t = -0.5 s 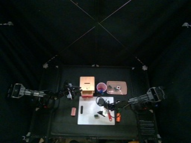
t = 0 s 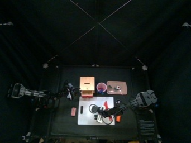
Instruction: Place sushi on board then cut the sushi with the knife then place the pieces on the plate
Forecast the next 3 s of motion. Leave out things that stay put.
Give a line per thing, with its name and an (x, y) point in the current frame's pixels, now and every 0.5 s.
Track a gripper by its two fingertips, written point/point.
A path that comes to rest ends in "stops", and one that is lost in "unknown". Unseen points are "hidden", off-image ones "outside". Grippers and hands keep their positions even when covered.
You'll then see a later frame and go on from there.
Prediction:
dark green sushi piece: (96, 116) (98, 115) (99, 114) (101, 113) (110, 100) (120, 91) (120, 88)
robot's right gripper: (96, 119)/(98, 112) (97, 121)/(99, 113) (96, 118)/(98, 113) (100, 112)/(102, 108) (108, 100)/(110, 97) (121, 91)/(124, 89) (124, 88)/(127, 87)

